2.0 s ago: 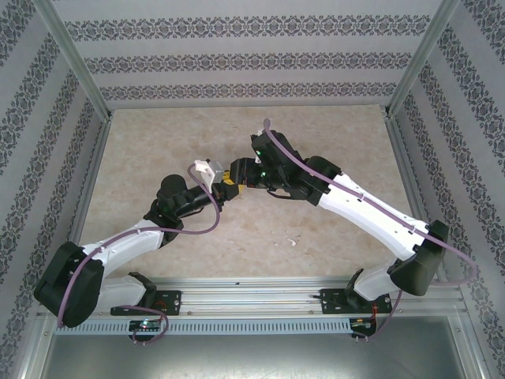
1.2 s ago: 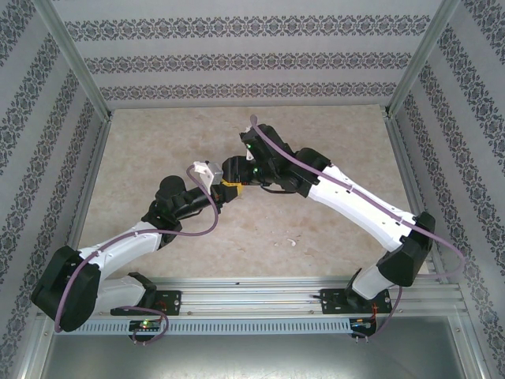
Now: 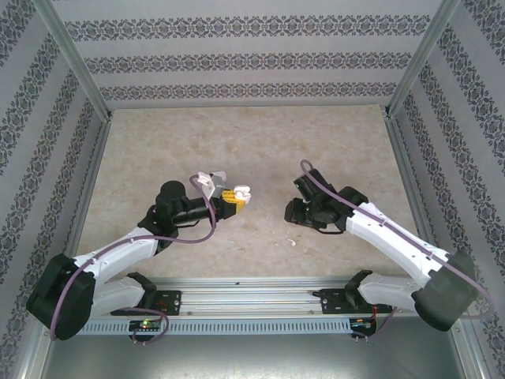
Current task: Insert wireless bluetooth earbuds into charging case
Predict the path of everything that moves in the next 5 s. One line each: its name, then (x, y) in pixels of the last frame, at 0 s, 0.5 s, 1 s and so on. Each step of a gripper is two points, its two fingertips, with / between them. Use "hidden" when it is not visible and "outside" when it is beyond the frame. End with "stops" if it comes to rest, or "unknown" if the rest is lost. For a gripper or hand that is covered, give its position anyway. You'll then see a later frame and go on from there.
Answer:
white earbud charging case: (242, 193) (241, 200) stops
white wireless earbud: (291, 242) hidden hidden hidden hidden hidden hidden hidden (287, 229) stops
robot's right gripper: (288, 215)/(299, 218) (286, 247)/(295, 248) (288, 245)/(293, 244) (284, 226)/(288, 224) (285, 219)/(294, 218) (280, 229)/(291, 234) (280, 229)/(290, 234) (281, 230)/(290, 233) (275, 220)/(284, 222) (273, 218)/(283, 220) (275, 224)/(286, 224)

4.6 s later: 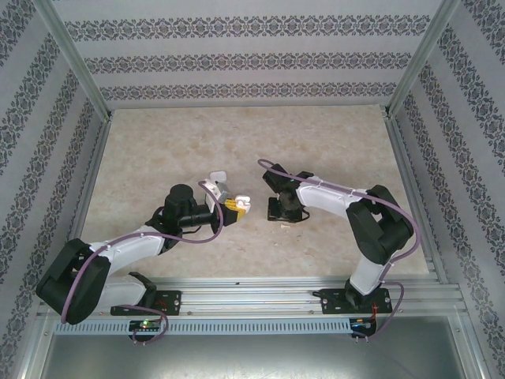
white earbud charging case: (242, 204) (242, 203) (241, 202) (241, 202) (240, 202) (241, 200) (243, 196) (245, 192) (245, 189) stops
robot's left gripper: (243, 207)/(244, 209) (243, 207)/(244, 209) (242, 206)/(243, 208) (242, 205)/(243, 208) (241, 205)/(242, 208) (241, 206)/(242, 208) (241, 205)/(242, 207) (245, 196)/(246, 198) (246, 193)/(247, 195) stops
robot's right gripper: (272, 219)/(282, 220) (275, 225)/(286, 225) (275, 229)/(286, 229) (276, 223)/(286, 223) (278, 226)/(285, 226) (281, 225)/(286, 225) (276, 204)/(280, 205) (260, 179)/(264, 179) (245, 174)/(249, 174) (245, 178)/(248, 178) (245, 178)/(249, 179)

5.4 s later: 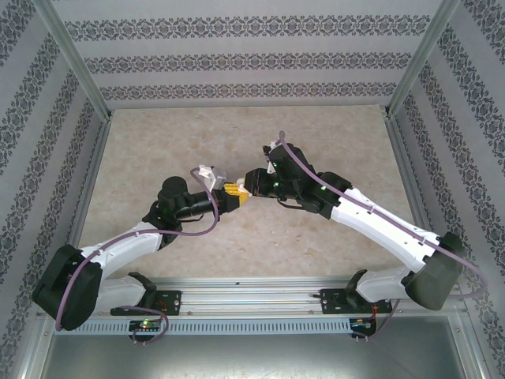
white earbud charging case: (245, 187) (244, 187) (245, 188) (248, 189) (250, 191) (247, 185) (239, 167) hidden hidden hidden (239, 176)
robot's left gripper: (246, 190)/(247, 192) (246, 190)/(247, 192) (246, 191)/(247, 193) (250, 192)/(250, 195) (251, 193)/(252, 195) (251, 196)/(252, 197) (237, 163)/(239, 163) (241, 173)/(243, 172) (239, 177)/(245, 176) (234, 176)/(244, 176) (223, 154)/(237, 155)
robot's right gripper: (245, 181)/(248, 182) (242, 182)/(251, 184) (252, 176)/(264, 179) (255, 174)/(263, 178) (252, 182)/(258, 184) (254, 185)/(260, 187) (279, 185)/(288, 186) (292, 198)/(302, 200) (294, 197)/(304, 200) (297, 196)/(309, 199) (307, 190)/(332, 198)

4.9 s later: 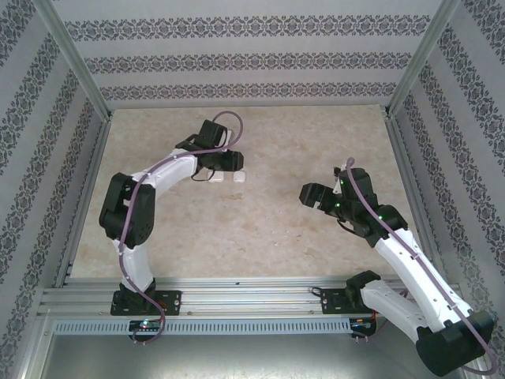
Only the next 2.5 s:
robot's left gripper: (228, 162)/(241, 162) (174, 147)/(201, 151) (151, 184)/(180, 187) (147, 194)/(175, 194) (153, 186)/(180, 187) (154, 173)/(181, 175)
robot's right gripper: (303, 192)/(326, 200) (320, 179)/(349, 183) (328, 181)/(357, 183) (326, 176)/(354, 176) stops

